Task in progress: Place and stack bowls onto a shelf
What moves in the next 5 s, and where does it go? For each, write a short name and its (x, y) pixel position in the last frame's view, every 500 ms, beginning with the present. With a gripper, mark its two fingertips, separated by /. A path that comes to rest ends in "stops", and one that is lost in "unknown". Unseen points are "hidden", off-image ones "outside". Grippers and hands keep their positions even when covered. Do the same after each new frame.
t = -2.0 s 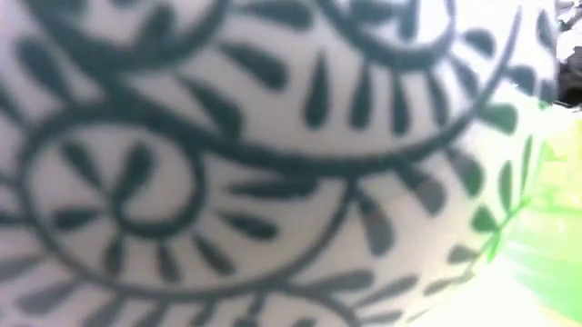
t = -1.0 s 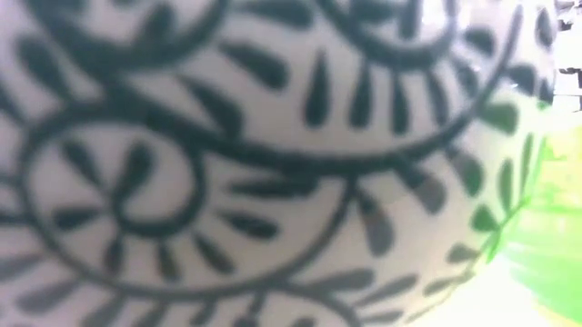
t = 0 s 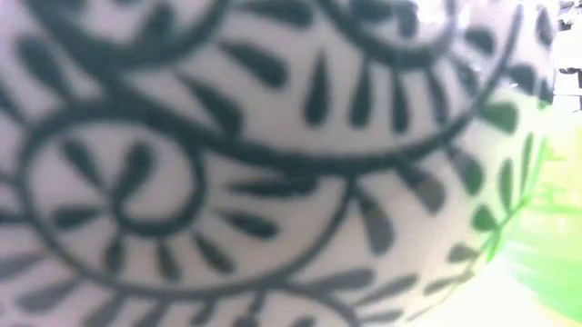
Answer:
robot's right gripper: outside outside outside (341, 8)/(332, 8) outside outside outside outside outside outside outside

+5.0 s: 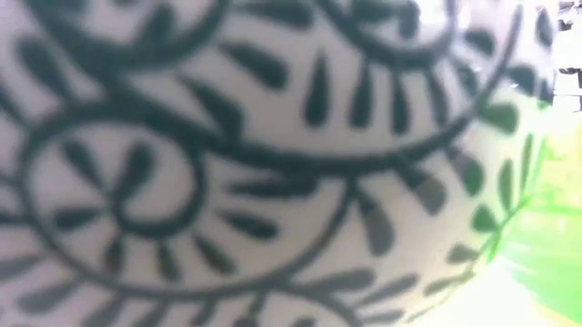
white bowl with dark swirls: (246, 127) (246, 127) (246, 127) (247, 128) (265, 134) (283, 140) (300, 145) hidden hidden hidden hidden
robot's right gripper: outside outside outside/(397, 7) outside/(379, 57) (389, 58)/(412, 112) (374, 133)/(398, 160) (404, 208)/(412, 214) (416, 151)/(419, 155) outside outside outside

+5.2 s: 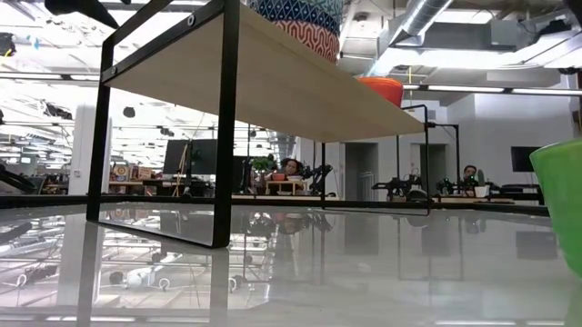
robot's left gripper: (124, 19)/outside (124, 21)/(137, 1) (124, 21)/(137, 2) (124, 21)/(137, 2) (124, 21)/(137, 2) (124, 21)/(137, 2) (124, 21)/(137, 2) (122, 23)/(135, 5) outside (225, 1)/outside outside
robot's right gripper: outside outside (305, 13)/(305, 15) (301, 12)/(301, 15) (300, 6)/(299, 12) outside/(297, 8) outside/(288, 5) outside/(345, 4) outside outside outside

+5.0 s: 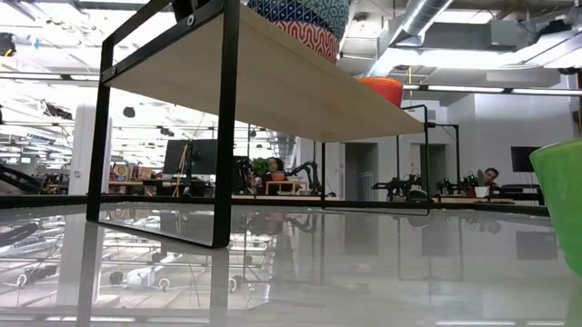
robot's left gripper: outside (249, 3)/(249, 3) (253, 14)/(253, 14) (253, 24)/(253, 24) stops
robot's right gripper: outside outside outside outside outside outside outside outside outside/(346, 10) outside outside

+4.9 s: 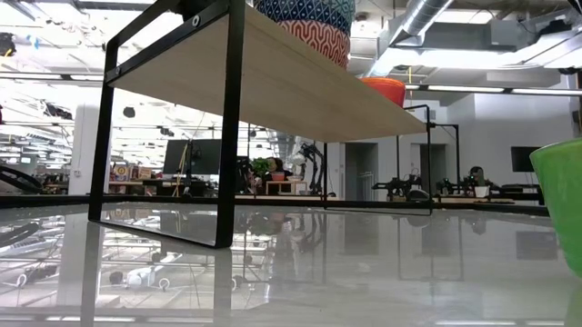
robot's left gripper: (254, 25)/(254, 25) (254, 25)/(254, 25) (254, 25)/(254, 25) (255, 27)/(255, 27) (257, 31)/(257, 31) (250, 16)/(250, 16) (257, 3)/(257, 3) (258, 10)/(258, 10) (258, 10)/(258, 10) (256, 23)/(256, 23) (258, 27)/(258, 27)
robot's right gripper: outside outside outside outside (383, 17)/(383, 17) (367, 15)/(367, 16) (359, 2)/(359, 2) (357, 8)/(357, 9) outside (347, 5)/(347, 6) (359, 12)/(359, 12)

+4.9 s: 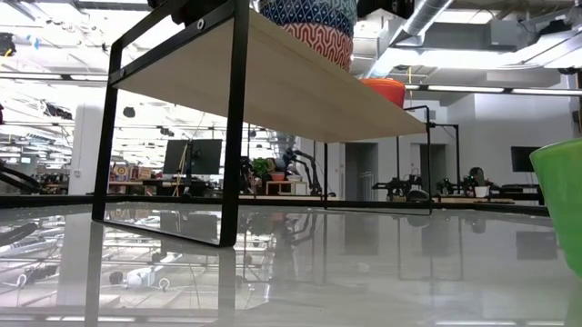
robot's left gripper: (258, 27)/(258, 27) (258, 28)/(258, 28) (257, 29)/(257, 29) (259, 28)/(259, 28) (259, 31)/(259, 31) (248, 15)/(248, 15) (258, 23)/(258, 23) (260, 18)/(260, 18) (262, 23)/(262, 23) (260, 26)/(260, 26) (260, 28)/(260, 28)
robot's right gripper: (359, 13)/(359, 13) (355, 16)/(356, 17) (355, 26)/(355, 27) (354, 10)/(354, 11) (361, 18)/(361, 19) (361, 21)/(361, 21) (360, 20)/(360, 21) (360, 20)/(360, 21) (358, 22)/(358, 22) (355, 23)/(355, 24) (359, 11)/(359, 11)

